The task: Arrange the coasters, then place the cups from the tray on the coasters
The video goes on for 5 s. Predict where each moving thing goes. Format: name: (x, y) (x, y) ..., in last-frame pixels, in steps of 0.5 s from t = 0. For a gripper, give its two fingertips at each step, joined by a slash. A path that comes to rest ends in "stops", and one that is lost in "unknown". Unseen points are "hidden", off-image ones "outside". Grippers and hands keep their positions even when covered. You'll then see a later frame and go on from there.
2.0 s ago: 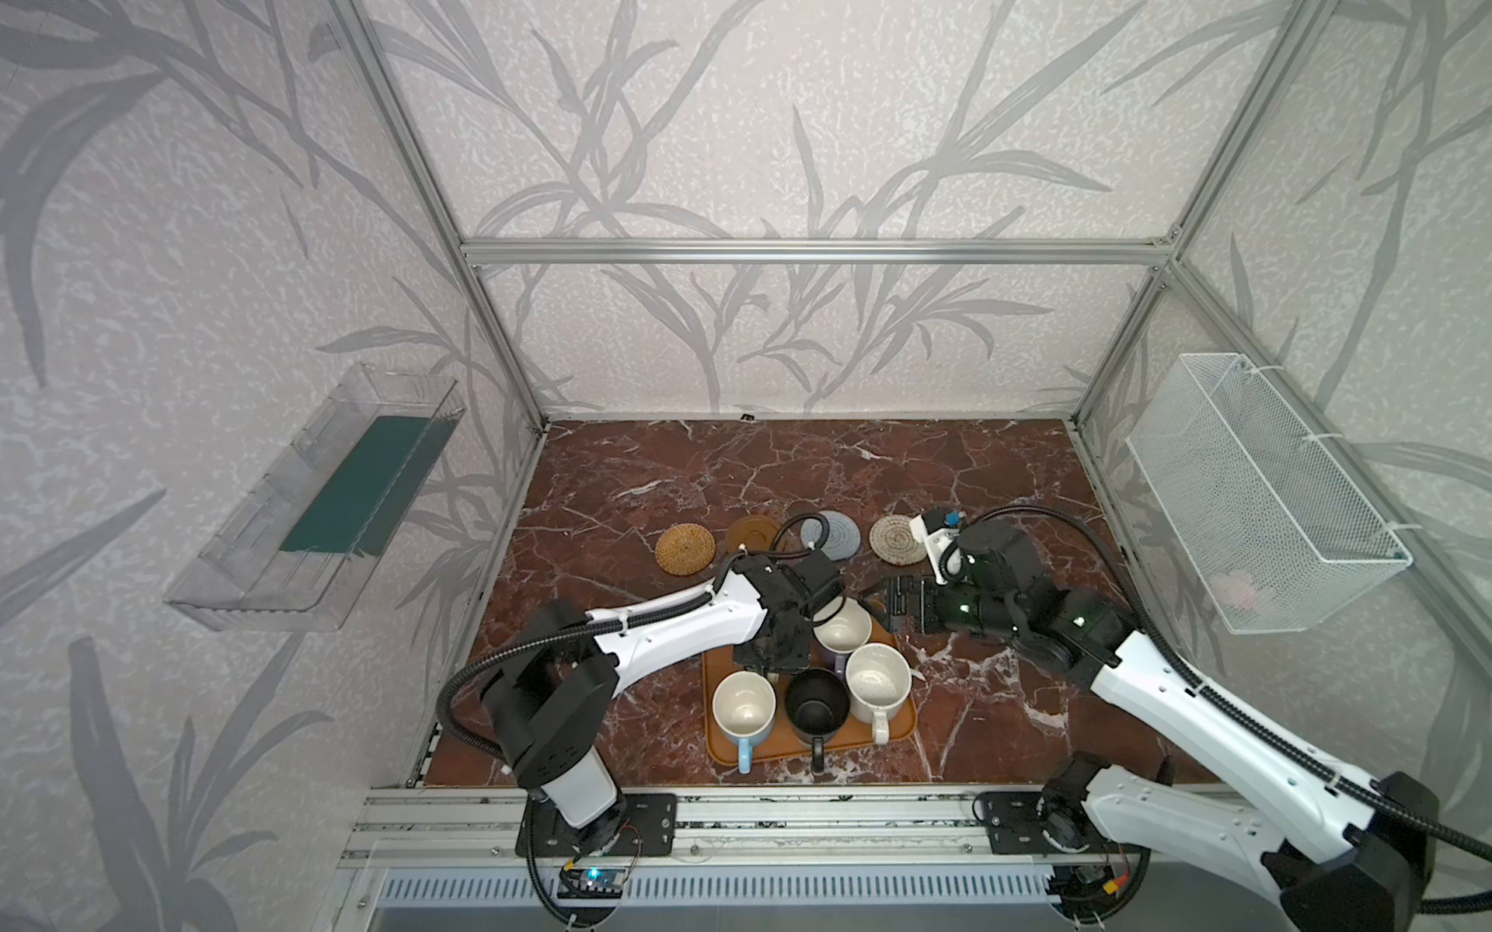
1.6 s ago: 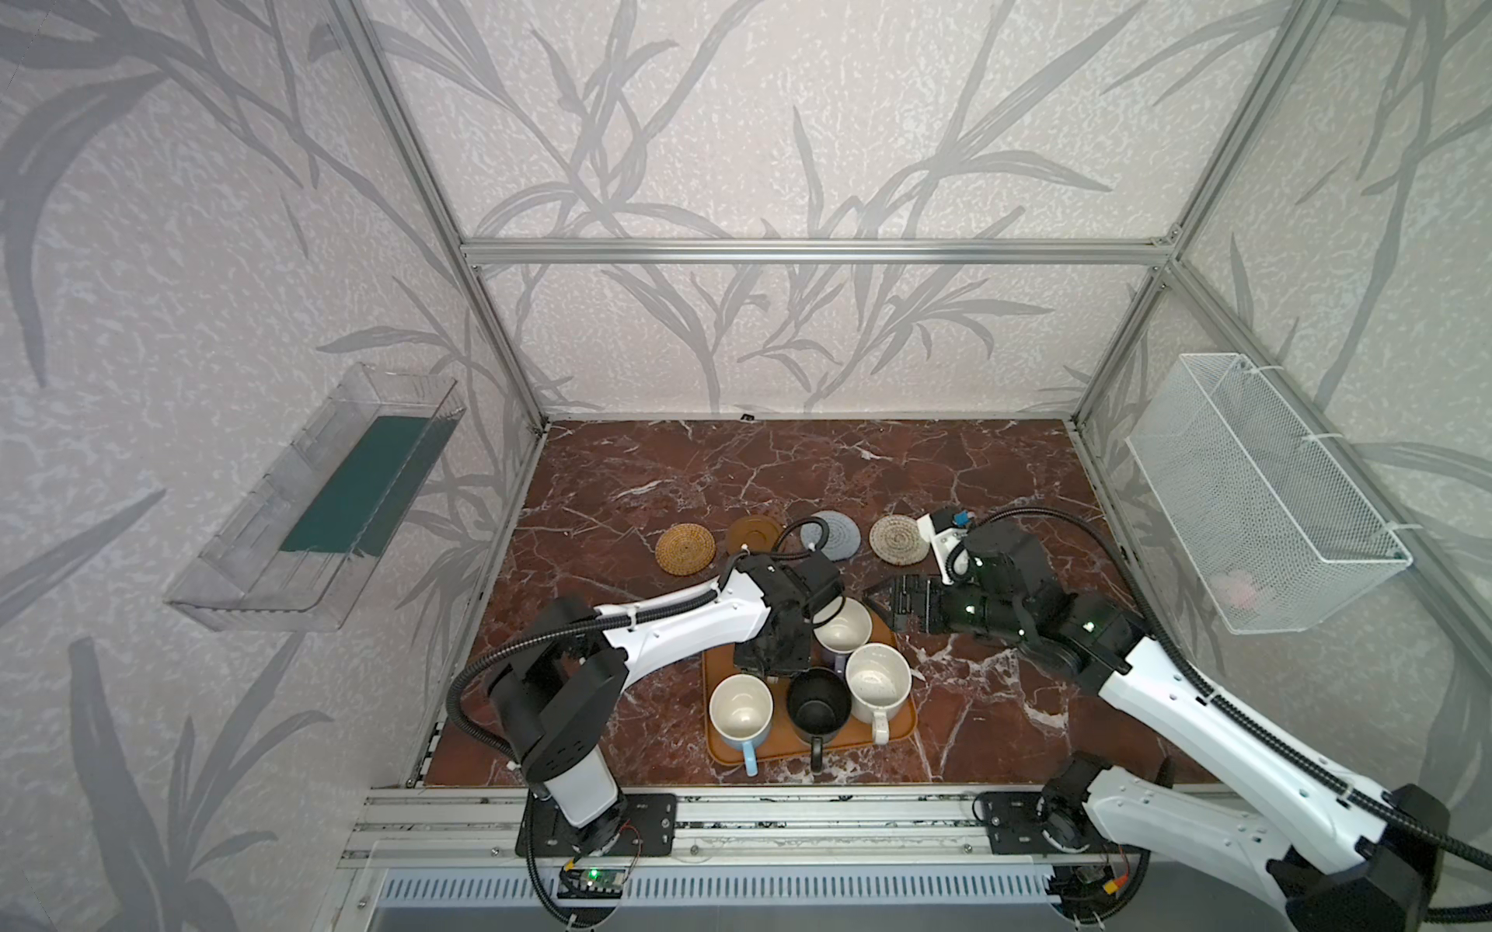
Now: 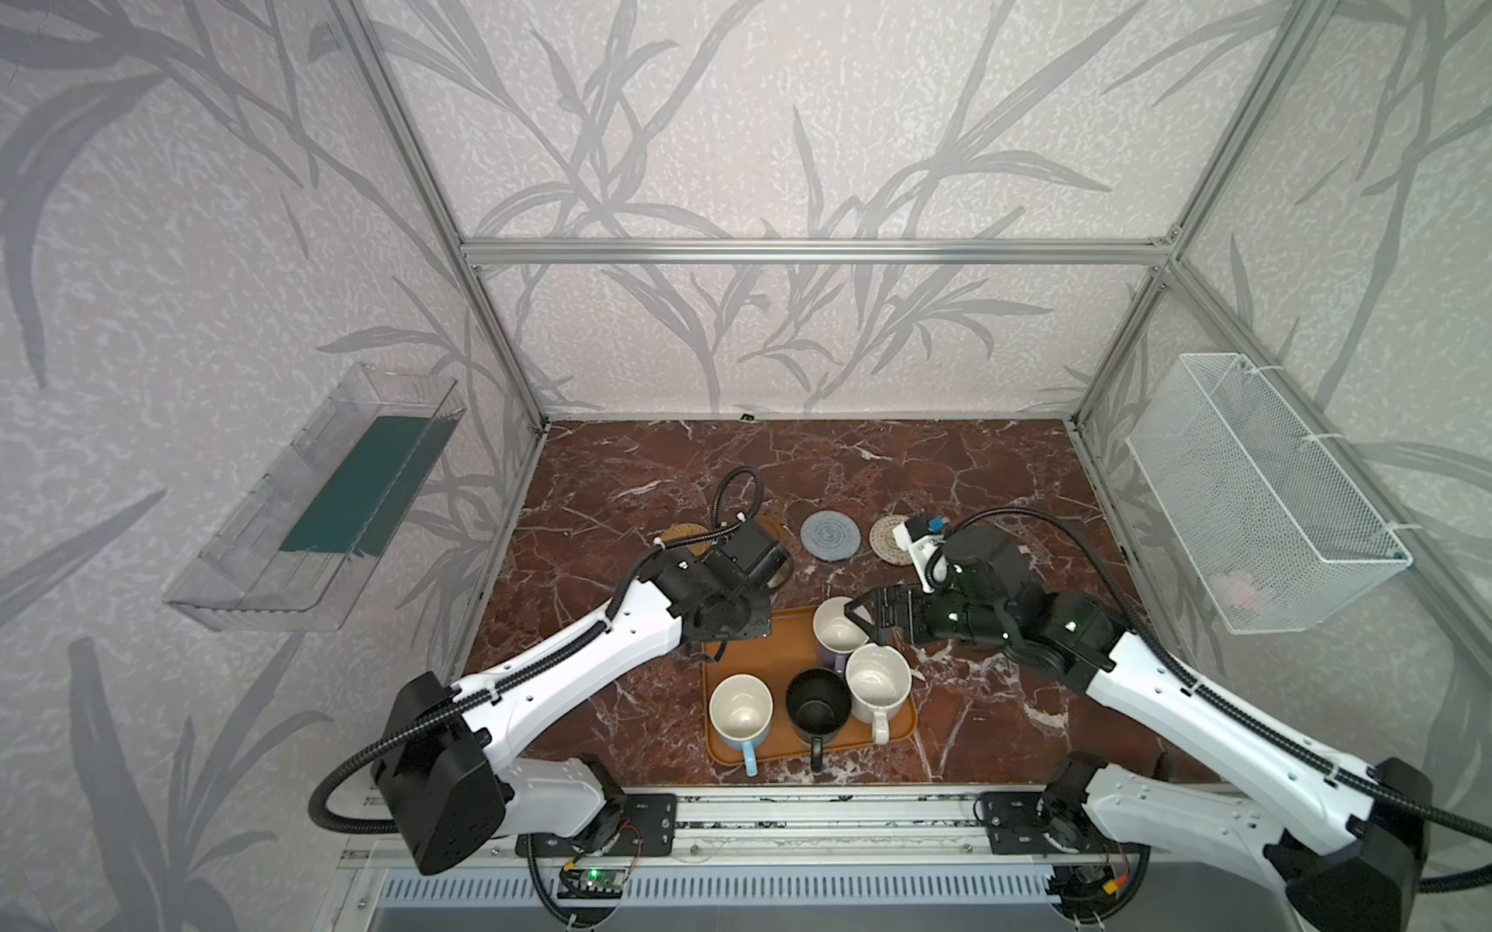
beige mug: hidden (704, 552) (687, 533) stops
robot's left gripper: (736, 617)/(748, 616) (693, 582)/(704, 580) (677, 565)/(687, 564) (676, 543)/(686, 543) (676, 554)/(685, 554) (674, 561)/(684, 560) (674, 561)/(684, 561) (673, 564)/(685, 563) (666, 572)/(689, 568) (636, 561)/(694, 546) (696, 552)/(743, 532)
robot's right gripper: (845, 611)/(892, 605) (789, 597)/(838, 589) (750, 579)/(799, 575) (739, 582)/(787, 578) (737, 583)/(784, 579) (738, 586)/(784, 582) (742, 591)/(788, 589) (741, 593)/(786, 591) (741, 594)/(787, 593) (769, 596)/(821, 590) (815, 614)/(871, 598)

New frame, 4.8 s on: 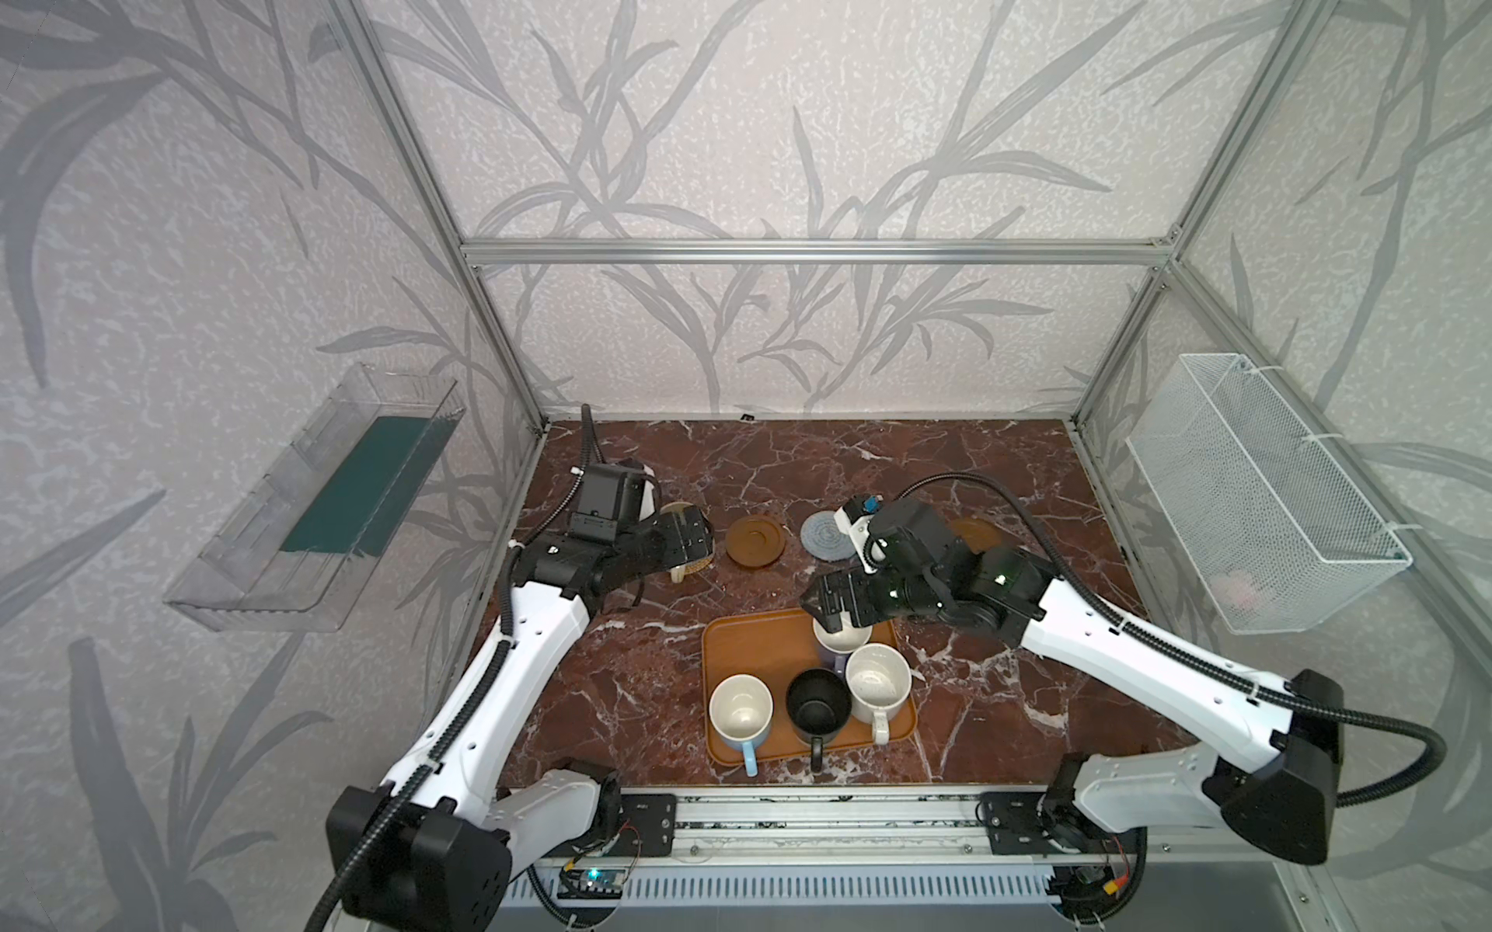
lavender mug with white interior: (842, 631) (842, 631) (839, 631) (832, 627) (814, 617) (810, 616) stops
robot's left gripper: (658, 550)/(714, 530) (728, 604)/(772, 585) (738, 620)/(783, 602) (736, 620)/(780, 604) (736, 621)/(780, 604) (737, 624)/(781, 607) (737, 624)/(781, 607) (738, 625)/(782, 607) (742, 624)/(787, 606) (742, 623)/(787, 604) (740, 612)/(785, 594)
robot's right gripper: (802, 602)/(856, 588) (830, 631)/(889, 614) (818, 646)/(876, 628) (816, 647)/(866, 633) (798, 649)/(845, 631) (796, 652)/(840, 634) (804, 646)/(834, 634) (813, 650)/(839, 639) (824, 643)/(840, 636) stops

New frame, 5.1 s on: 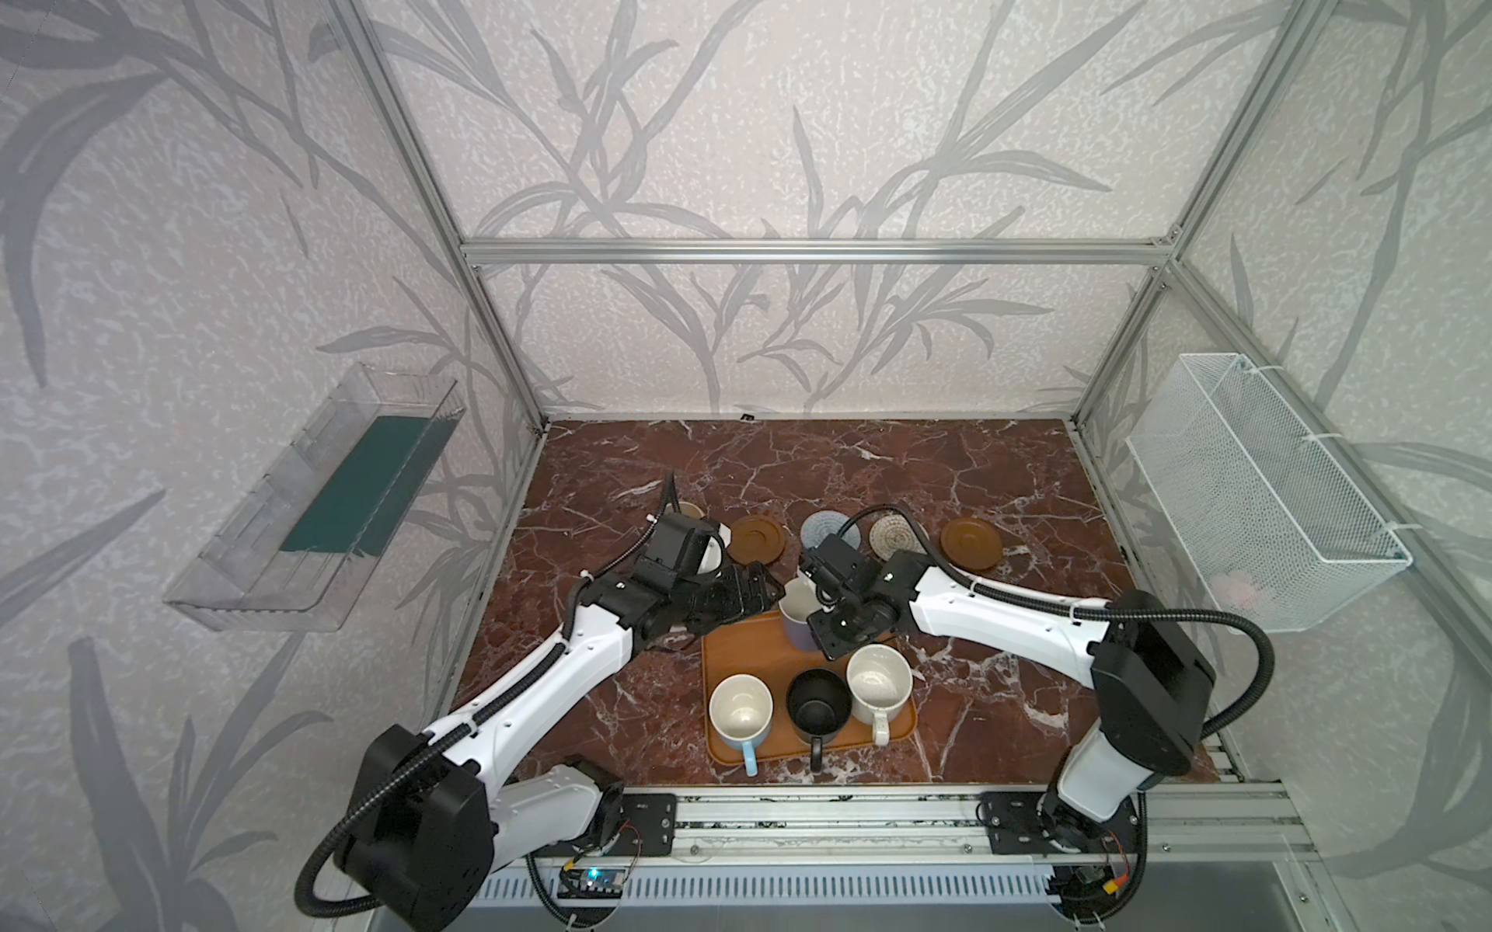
lavender mug with white interior: (802, 608) (795, 582) (786, 531) (765, 517) (751, 506) (751, 508) (751, 512) hidden hidden hidden (751, 522)
robot's left gripper: (738, 610)/(784, 593) (736, 599)/(781, 581) (706, 563)/(745, 530) (688, 533)/(726, 498) (675, 543)/(712, 506) (667, 550)/(700, 513) (664, 559)/(698, 523) (662, 562)/(697, 526) (660, 562)/(695, 527) (657, 582)/(695, 546) (676, 626)/(728, 598)
robot's right gripper: (821, 640)/(830, 635) (814, 615)/(822, 610) (800, 564)/(810, 561) (770, 541)/(780, 539) (758, 534)/(768, 533) (753, 534)/(763, 534) (750, 540)/(760, 540) (747, 544)/(757, 544) (746, 549)/(757, 549) (744, 563)/(777, 561) (739, 538)/(793, 533)

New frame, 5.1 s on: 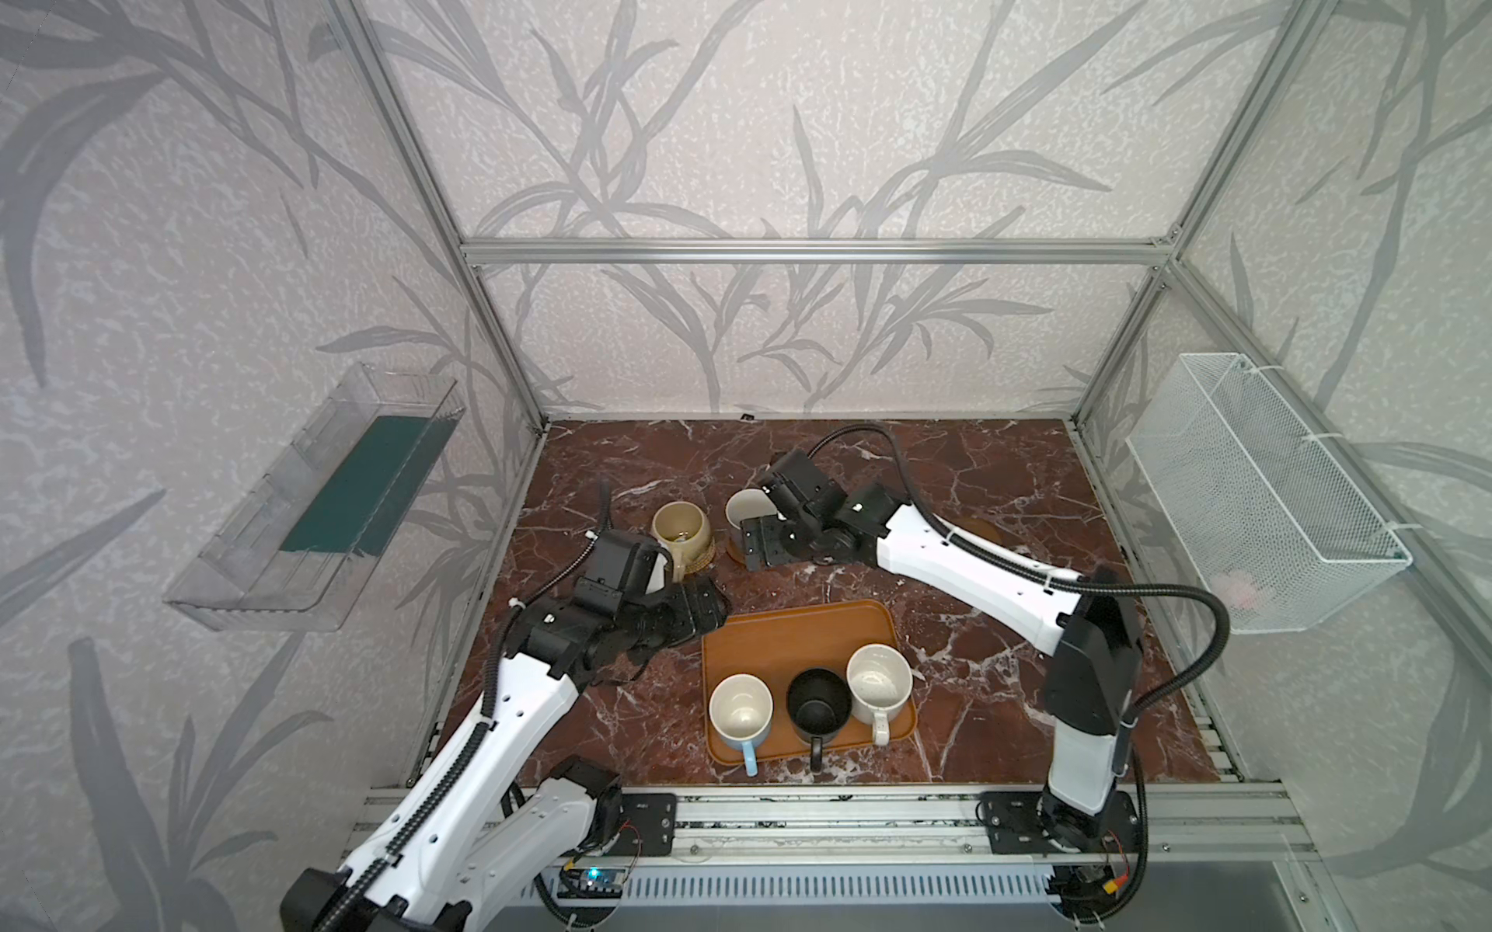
robot's left gripper: (677, 632)/(731, 607) (693, 675)/(755, 658) (700, 706)/(766, 692) (701, 719)/(768, 705) (702, 738)/(771, 729) (708, 748)/(767, 744) (724, 748)/(762, 745) (720, 734)/(744, 732) stops
robot's right gripper: (743, 546)/(800, 538) (776, 556)/(833, 540) (780, 579)/(833, 561) (777, 587)/(829, 570) (777, 588)/(828, 571) (777, 586)/(829, 572) (778, 586)/(830, 572) (778, 586)/(830, 573) (779, 599)/(829, 585) (809, 639)/(858, 622) (829, 643)/(878, 623)

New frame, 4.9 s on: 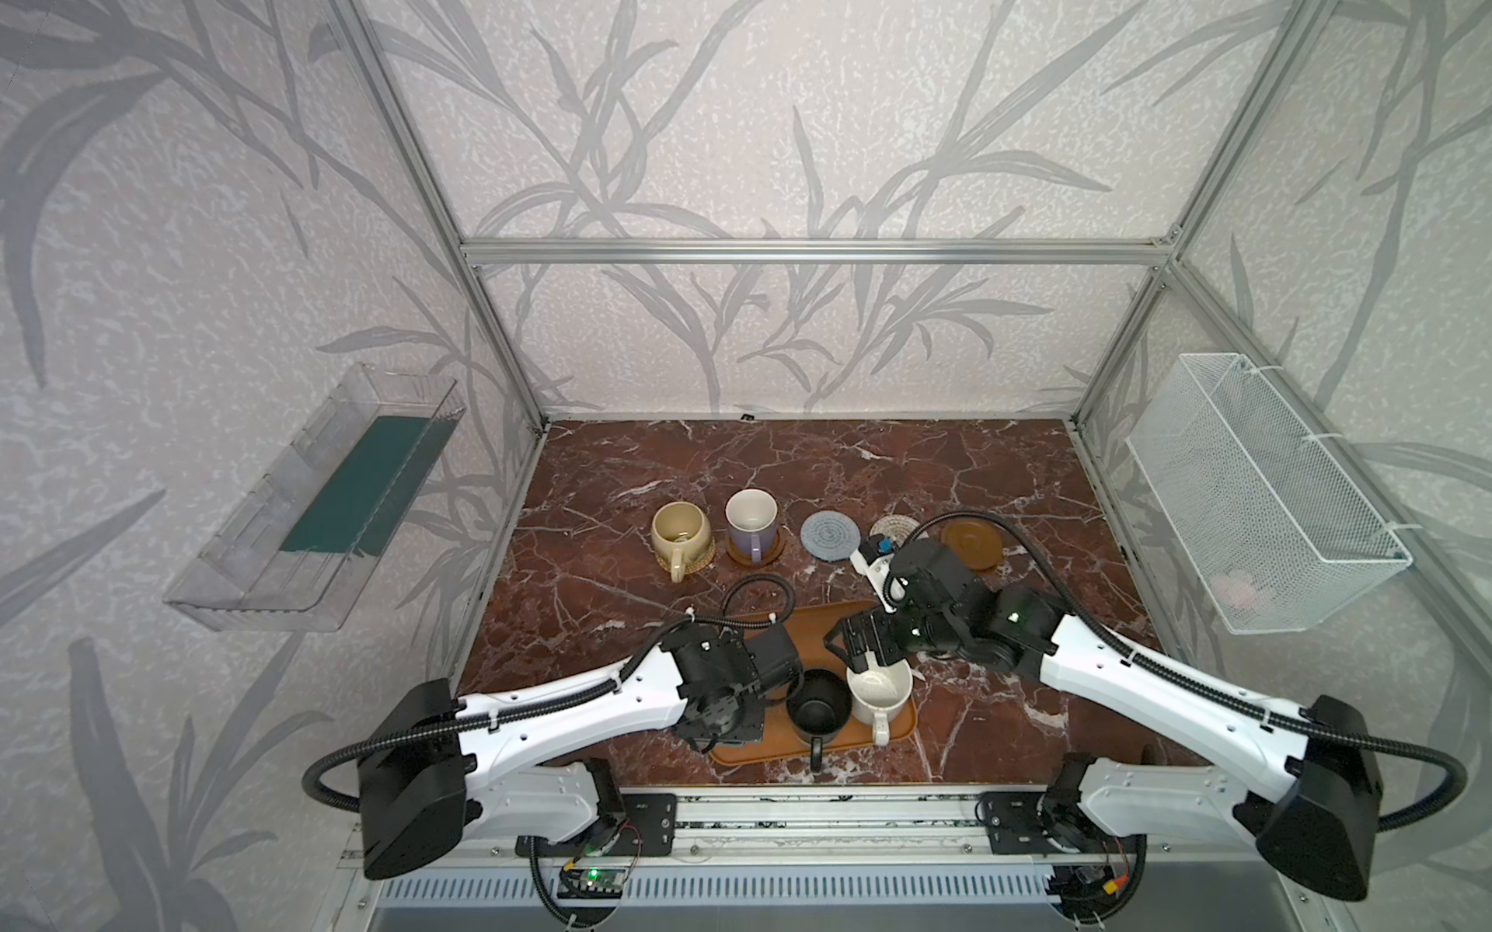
robot's left gripper: (725, 728)/(734, 728) (726, 723)/(736, 724) (721, 729)/(733, 730) (717, 732)/(732, 733) (715, 720)/(724, 720) (739, 659)/(748, 660) (776, 581)/(785, 582) (804, 561)/(812, 562) (828, 546)/(835, 547) stops
robot's right gripper: (826, 642)/(875, 623) (828, 641)/(877, 621) (828, 644)/(876, 624) (828, 645)/(876, 626) (832, 648)/(880, 630) (835, 642)/(883, 625) (864, 596)/(920, 597) (886, 562)/(939, 572) stops

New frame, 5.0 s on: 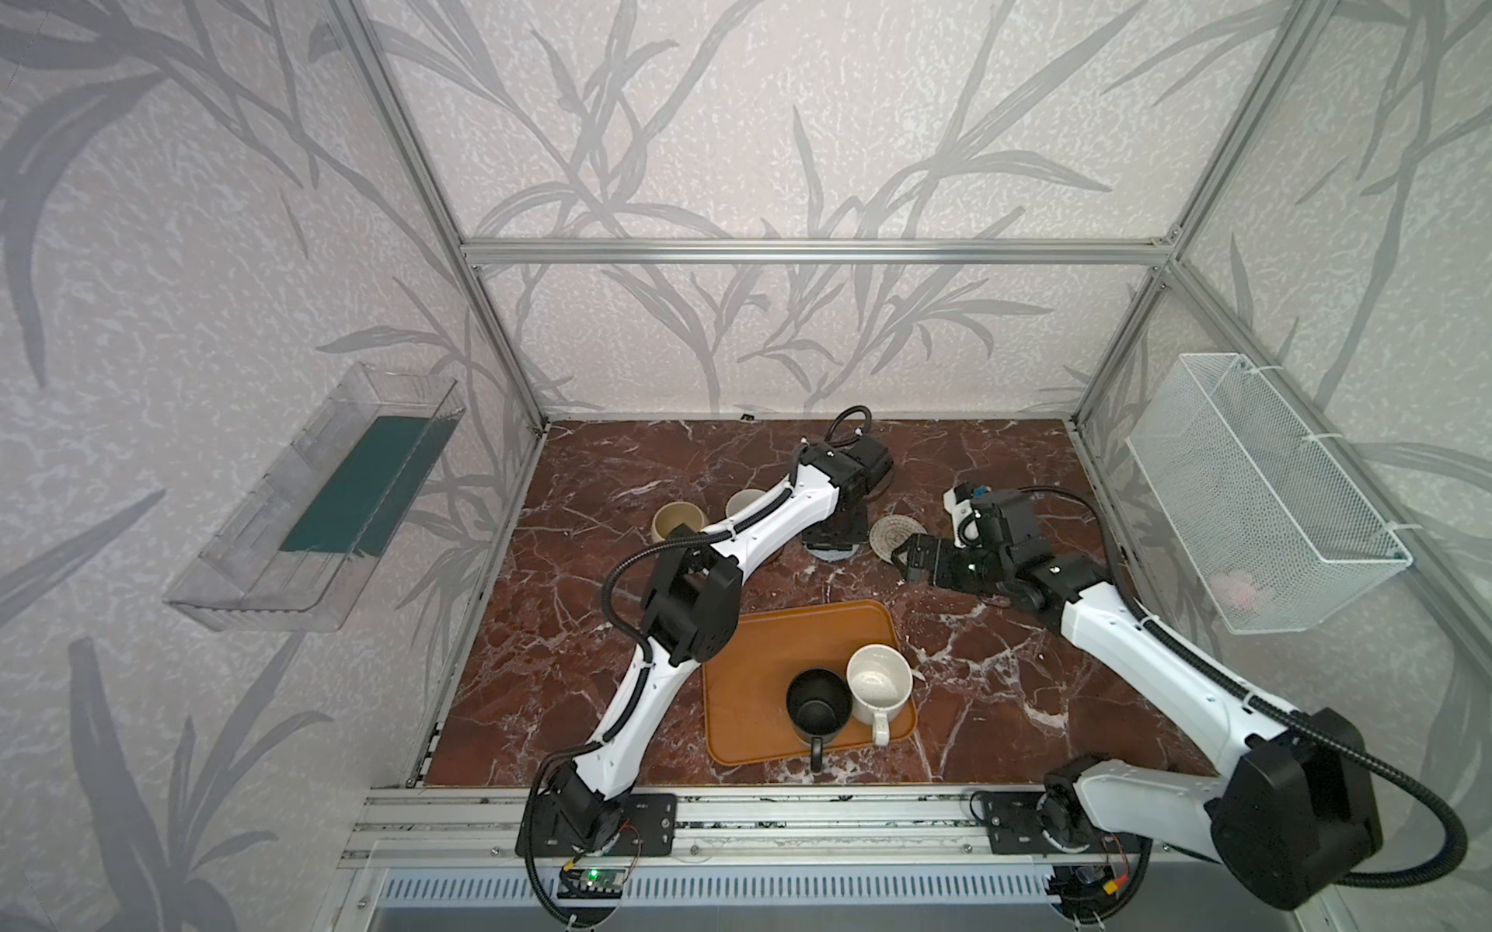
robot's left gripper: (829, 544)/(836, 544) (827, 545)/(834, 544) (827, 545)/(834, 544) (826, 547)/(834, 547) (831, 549)/(838, 549) (829, 556)/(836, 555) (822, 555)/(846, 554) (812, 540)/(859, 536) (794, 534)/(856, 525) (767, 576)/(827, 567) (746, 622)/(802, 607)
robot's right gripper: (893, 556)/(943, 567) (895, 555)/(944, 566) (895, 555)/(944, 567) (894, 556)/(942, 568) (893, 556)/(941, 568) (894, 556)/(942, 568) (894, 558)/(943, 570) (892, 573)/(940, 582) (870, 636)/(923, 617) (859, 716)/(912, 683) (817, 753)/(861, 722)

